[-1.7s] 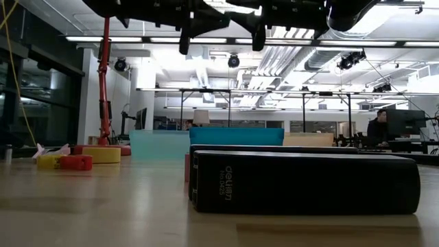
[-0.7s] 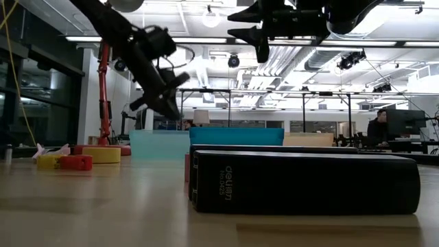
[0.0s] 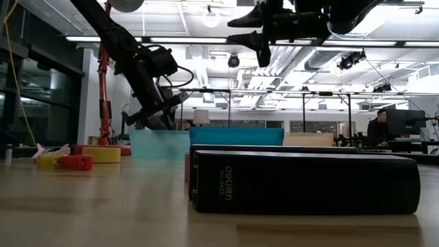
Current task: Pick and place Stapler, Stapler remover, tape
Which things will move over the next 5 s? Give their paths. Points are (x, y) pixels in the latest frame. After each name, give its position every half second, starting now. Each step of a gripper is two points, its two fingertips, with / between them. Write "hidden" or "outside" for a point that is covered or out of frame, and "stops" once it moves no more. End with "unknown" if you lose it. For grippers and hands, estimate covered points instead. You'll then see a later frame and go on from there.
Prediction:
robot's left gripper: (167, 138)/(176, 135) (169, 129)/(179, 124) (168, 97)/(175, 91) (156, 89)/(161, 83) (156, 86)/(160, 78) (156, 85)/(160, 77) (154, 86)/(158, 78) stops
robot's right gripper: (227, 26)/(228, 37) (228, 25)/(228, 36) (226, 20)/(225, 31) (232, 38)/(232, 51) (291, 72)/(280, 80) (292, 109)/(276, 105) (302, 148)/(274, 139) (307, 174)/(277, 164) (308, 175)/(280, 166) (307, 175)/(285, 168) (305, 174)/(294, 171)

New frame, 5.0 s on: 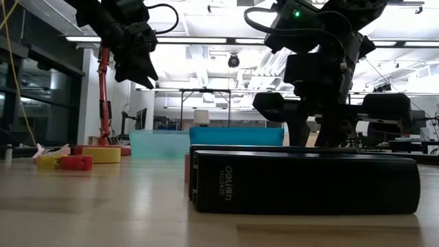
robot's left gripper: (152, 88)/(156, 80) (152, 88)/(156, 80) (152, 88)/(156, 80) (151, 88)/(155, 80) (149, 89)/(153, 81) (148, 88)/(152, 79) (146, 82)/(144, 70) (143, 78)/(138, 66) (140, 80)/(135, 67) stops
robot's right gripper: (305, 174)/(294, 171) (301, 173)/(298, 173) (300, 173)/(300, 173) (302, 173)/(299, 173) (315, 169)/(321, 176) (321, 123)/(329, 144) (266, 63)/(287, 85) (250, 106)/(285, 118) (250, 155)/(289, 158) (250, 186)/(291, 187) (268, 188)/(283, 188)

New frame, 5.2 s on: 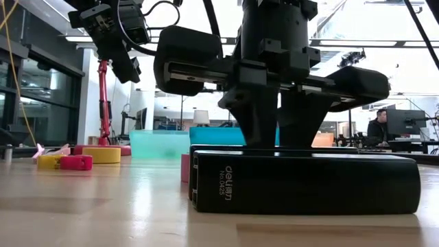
red staple remover: hidden (254, 98) (229, 16) hidden hidden hidden hidden hidden hidden hidden hidden
pink tape roll: (211, 169) (201, 169) stops
robot's left gripper: (138, 81)/(132, 69) (139, 76)/(132, 64) (150, 40)/(138, 23) (182, 12)/(168, 3) (197, 4)/outside outside outside outside outside outside outside
robot's right gripper: (269, 188)/(280, 188) (256, 102)/(265, 105) (237, 13)/(242, 20) (224, 3)/(226, 9) outside outside outside outside outside outside outside/(205, 1)

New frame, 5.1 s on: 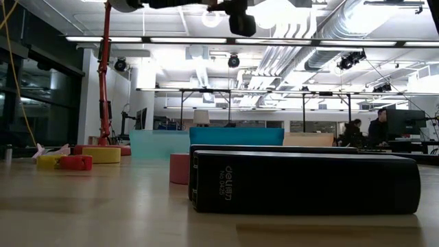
red staple remover: hidden (193, 44) (189, 99) hidden hidden hidden hidden hidden hidden hidden hidden
robot's left gripper: (202, 2)/(201, 3) (192, 45)/(192, 46) (186, 100)/(188, 98) (174, 135)/(177, 132) (161, 141)/(166, 138) (156, 144)/(171, 135) (158, 135)/(172, 126) (157, 135)/(171, 126) (177, 122)/(188, 112) (170, 110)/(180, 100) (118, 94)/(131, 90)
robot's right gripper: outside/(208, 6) (232, 12)/(236, 21) (251, 24)/(255, 30) (257, 31)/(262, 36) stops

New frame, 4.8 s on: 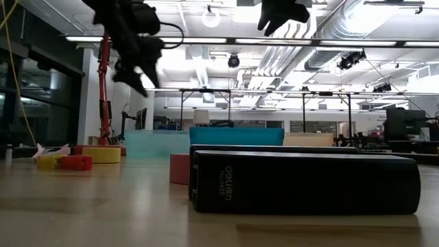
light pink staple remover: (52, 152) (52, 152) (52, 152) (52, 152) (53, 152) (55, 153) (58, 153) (82, 142) (139, 114) (187, 107) (207, 116)
robot's left gripper: (146, 97)/(157, 89) (98, 85)/(113, 84) (61, 104)/(82, 104) (34, 131)/(64, 130) (37, 138)/(67, 135) (33, 151)/(64, 152) (44, 161)/(65, 162) (44, 154)/(53, 155) (131, 112)/(136, 110) (189, 111)/(195, 108) (209, 122)/(214, 120)
robot's right gripper: (260, 31)/(265, 35) (260, 31)/(265, 35) (267, 35)/(271, 38) (268, 34)/(271, 38) (265, 26)/(264, 31) (260, 24)/(260, 28) (259, 23)/(259, 28) (259, 23)/(259, 28) (258, 23)/(258, 28) (255, 21)/(256, 26) (255, 21)/(256, 27)

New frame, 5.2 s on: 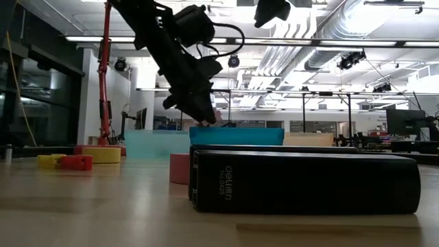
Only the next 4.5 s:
light pink staple remover: (209, 119) (213, 116) (218, 113) (221, 111) hidden hidden hidden hidden hidden hidden
robot's left gripper: (208, 124)/(213, 122) (209, 123)/(213, 122) (215, 118)/(218, 118) (219, 115)/(223, 115) (213, 102)/(210, 103) (208, 101)/(188, 104) (213, 130)/(190, 138) (215, 148)/(192, 160) (211, 162)/(187, 174) (195, 169)/(188, 173)

